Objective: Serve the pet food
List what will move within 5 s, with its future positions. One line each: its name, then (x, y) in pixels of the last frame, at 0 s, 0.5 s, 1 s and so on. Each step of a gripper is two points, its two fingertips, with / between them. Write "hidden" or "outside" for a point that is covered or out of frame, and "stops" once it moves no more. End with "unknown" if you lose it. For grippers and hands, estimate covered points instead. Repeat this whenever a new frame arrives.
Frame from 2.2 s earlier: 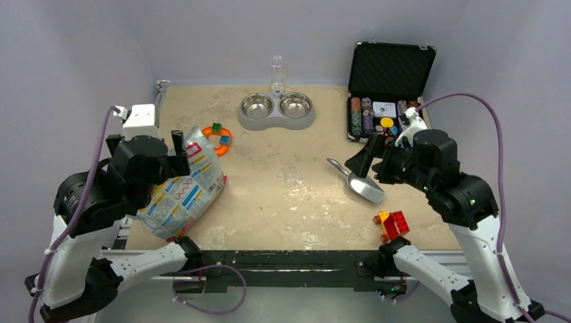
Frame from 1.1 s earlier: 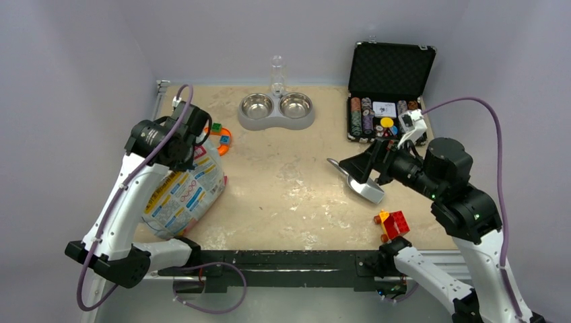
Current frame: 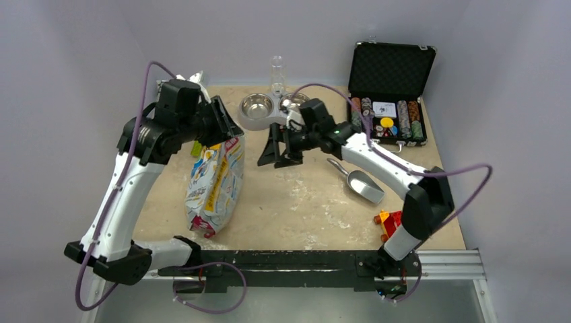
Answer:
colorful pet food bag: (215, 183) (213, 182) (212, 181) (212, 181) (212, 181) (214, 181) (213, 181) (212, 179) (212, 175) (223, 178) (234, 180)
robot's left gripper: (232, 136)/(241, 132) (206, 148)/(210, 148) (208, 143)/(211, 143) (209, 149)/(211, 149) (214, 151)/(214, 151) (219, 153)/(219, 153) (218, 153)/(218, 153) (205, 138)/(213, 136) (159, 157)/(174, 153) (169, 159)/(185, 154) (228, 148)/(239, 139)
robot's right gripper: (258, 165)/(274, 167) (234, 151)/(244, 154) (227, 150)/(235, 152) (227, 149)/(234, 151) (223, 148)/(229, 150) (234, 156)/(246, 158) (220, 219)/(234, 199) (192, 223)/(213, 203) (186, 213)/(201, 203) (240, 204)/(240, 204) (260, 193)/(260, 193)

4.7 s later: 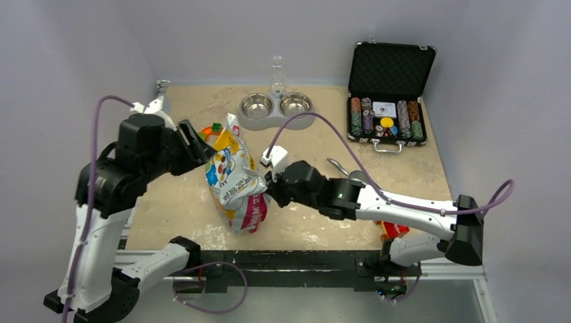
robot's left gripper: (199, 157)/(215, 150) (220, 141)/(231, 132) (218, 141)/(221, 139) (223, 145)/(225, 144) (226, 145)/(226, 145) (226, 144)/(226, 144) (225, 145)/(225, 145) (225, 147)/(225, 147) (223, 148)/(223, 148) (224, 151)/(224, 151) (229, 147)/(229, 147)
robot's right gripper: (265, 190)/(265, 190) (258, 195)/(258, 195) (254, 202)/(254, 202) (253, 203)/(253, 203) (252, 204)/(253, 202) (248, 207)/(256, 190) (241, 183)/(243, 180) (250, 194)/(257, 183) (239, 198)/(246, 184) (252, 200)/(252, 200) (245, 169)/(252, 160)

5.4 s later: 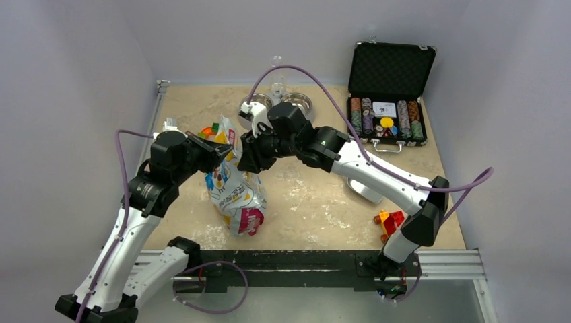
robot's left gripper: (231, 146)/(231, 146) (226, 150)/(226, 150) (227, 150)/(227, 150) (227, 151)/(227, 151) (212, 170)/(220, 164) (228, 176)/(237, 172) (225, 177)/(233, 174) (232, 172)/(232, 172) (233, 172)/(233, 172) (217, 174)/(217, 174) (194, 179)/(194, 179)
robot's right gripper: (239, 167)/(244, 163) (243, 169)/(243, 169) (235, 176)/(237, 174) (235, 175)/(236, 175) (235, 173)/(235, 173) (234, 173)/(234, 173) (235, 173)/(235, 173) (235, 170)/(236, 169) (234, 172)/(239, 168) (244, 164)/(244, 164) (262, 156)/(262, 156)

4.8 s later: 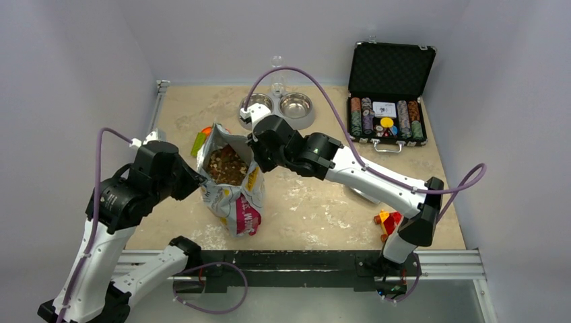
colorful pet food bag: (231, 182) (229, 183) (230, 183) (230, 184) (230, 185) (230, 185) (231, 185) (226, 186) (212, 197) (229, 198) (236, 199)
metal scoop: (360, 183) (360, 183) (360, 183) (360, 183) (360, 183) (360, 183) (360, 183) (355, 181) (322, 164) (312, 162) (314, 162)
robot's left gripper: (203, 179)/(203, 179) (196, 176)/(197, 176) (187, 165)/(200, 158) (193, 161)/(193, 161) (193, 167)/(193, 167) (198, 167)/(198, 167) (201, 166)/(201, 166) (183, 168)/(183, 168) (185, 159)/(185, 159) (239, 161)/(239, 161) (262, 167)/(262, 167)
robot's right gripper: (258, 156)/(258, 156) (262, 161)/(262, 161) (262, 162)/(262, 162) (281, 148)/(282, 147) (329, 131)/(349, 141) (334, 151)/(345, 173) (336, 154)/(344, 174) (331, 165)/(339, 179) (317, 184)/(322, 185) (304, 189)/(322, 187) (306, 185)/(317, 189)

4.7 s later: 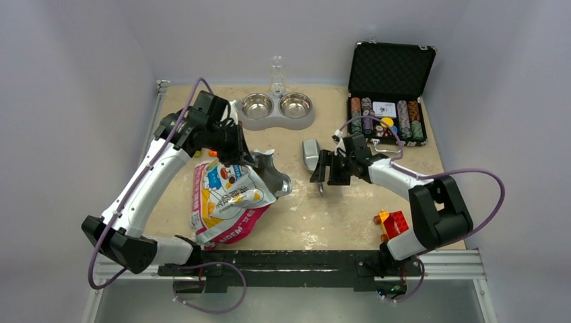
metal scoop: (313, 162) (314, 162) (307, 163) (306, 165) (308, 166) (308, 163) (308, 164) (302, 177) (297, 173) stops
robot's left gripper: (254, 163)/(254, 163) (262, 168)/(262, 168) (266, 175)/(266, 175) (262, 173)/(262, 173) (261, 173)/(261, 173) (259, 173)/(259, 173) (259, 173)/(259, 173) (256, 173)/(256, 173) stops
robot's right gripper: (310, 181)/(326, 184) (308, 187)/(313, 190) (314, 188)/(318, 189) (305, 194)/(313, 195) (305, 189)/(313, 194) (299, 188)/(301, 190) (309, 191)/(312, 192) (309, 203)/(313, 203) (304, 194)/(307, 194) (306, 190)/(312, 194) (307, 188)/(311, 192)

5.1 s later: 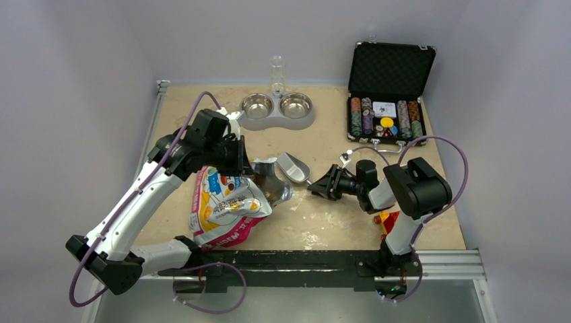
colorful pet food bag: (234, 203) (235, 203) (235, 203) (236, 203) (237, 203) (234, 203) (230, 202) (227, 201) stops
metal scoop: (297, 172) (304, 165) (314, 188) (301, 195) hidden hidden hidden (266, 184) (267, 180) (276, 175) (292, 128)
robot's left gripper: (253, 174)/(253, 174) (255, 175)/(255, 175) (260, 176)/(260, 176) (262, 176)/(262, 176) (267, 177)/(267, 177) (256, 175)/(256, 175) (239, 172)/(239, 172) (233, 170)/(233, 170) (226, 169)/(226, 169) (219, 166)/(219, 166) (216, 165)/(216, 165)
robot's right gripper: (308, 187)/(311, 191) (311, 182)/(313, 184) (329, 202)/(333, 201) (323, 208)/(327, 206) (286, 197)/(290, 195) (281, 195)/(283, 195) (286, 193)/(287, 193) (283, 186)/(284, 187) (287, 187)/(288, 189) (302, 186)/(302, 187) (317, 145)/(317, 147)

